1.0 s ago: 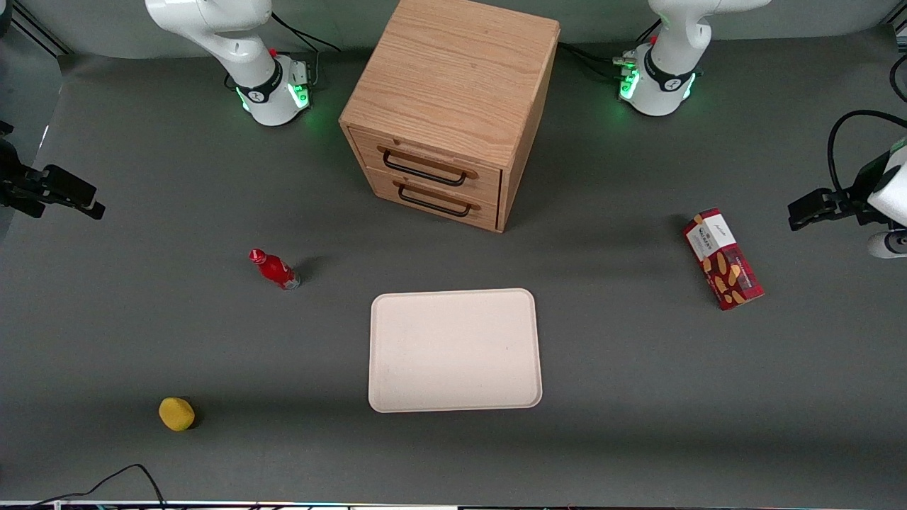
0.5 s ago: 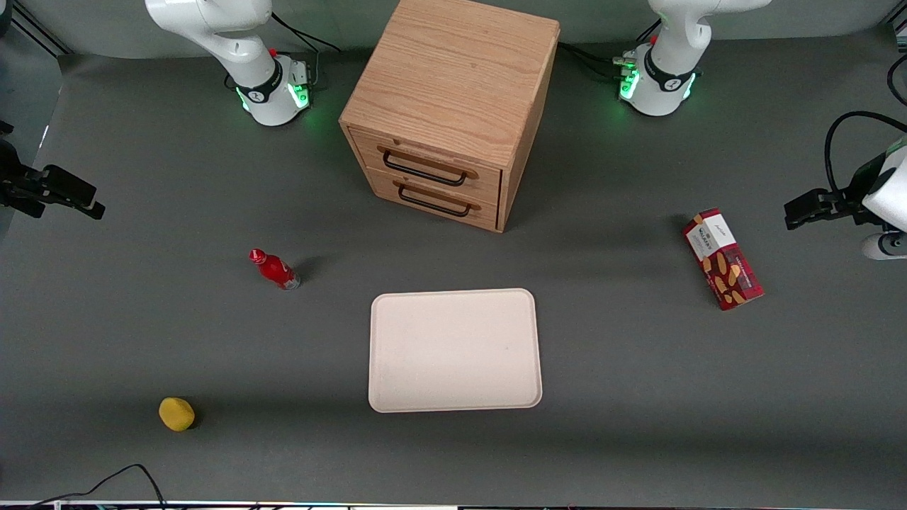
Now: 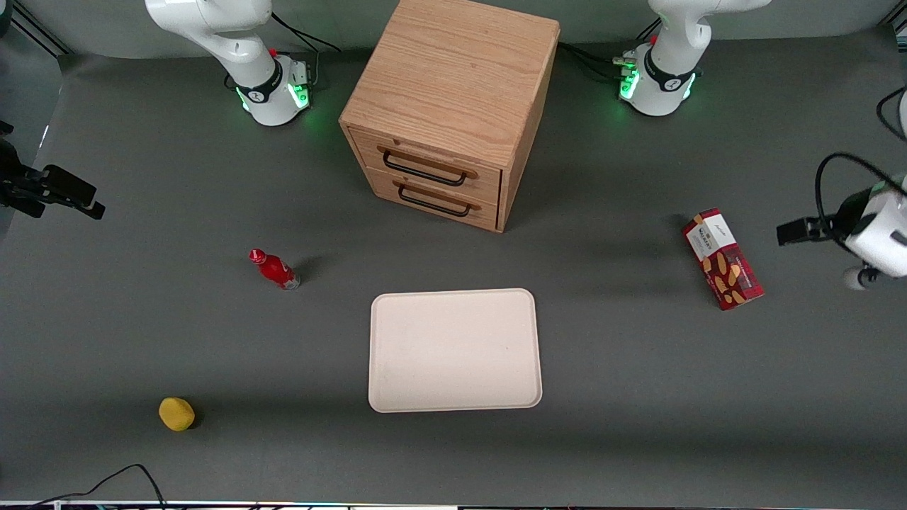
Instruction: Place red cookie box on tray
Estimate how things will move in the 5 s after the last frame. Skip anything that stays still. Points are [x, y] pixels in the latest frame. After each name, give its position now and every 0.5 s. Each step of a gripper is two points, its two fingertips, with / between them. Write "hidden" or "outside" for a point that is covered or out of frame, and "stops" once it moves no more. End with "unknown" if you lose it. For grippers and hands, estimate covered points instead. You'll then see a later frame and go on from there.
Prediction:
red cookie box: [723, 259] [723, 259] [723, 259] [723, 259] [724, 258] [729, 243] [681, 242] [588, 293] [517, 317] [508, 333] [505, 336]
gripper: [783, 239]/[840, 234] [765, 281]/[813, 274] [725, 279]/[766, 271] [712, 272]/[747, 265] [721, 269]/[731, 267] [727, 254]/[736, 252] [681, 250]/[693, 247] [594, 306]/[604, 302] [516, 331]/[525, 327] [507, 345]/[516, 341] [503, 347]/[514, 343]

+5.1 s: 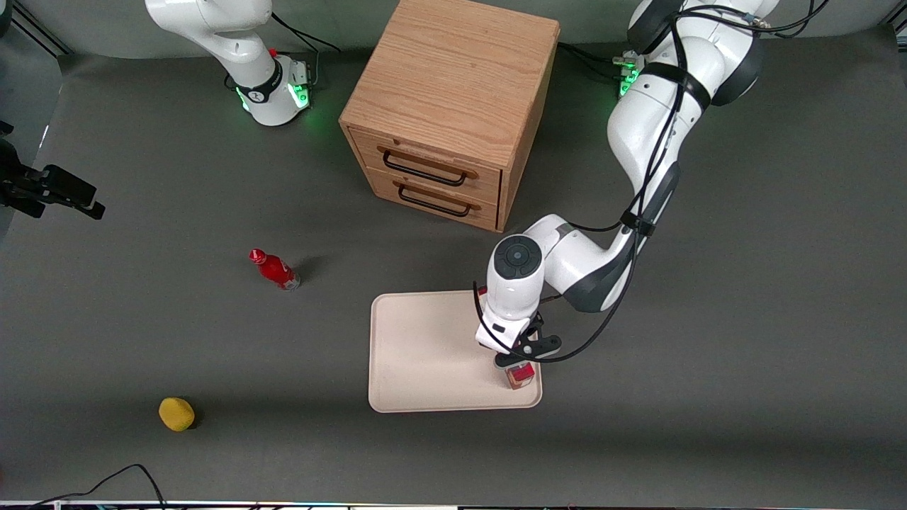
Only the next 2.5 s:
gripper: [502, 347]/[514, 343] [494, 351]/[520, 343] [504, 348]/[544, 335] [557, 305]/[606, 301] [654, 248]/[709, 250] [749, 220]/[808, 221]

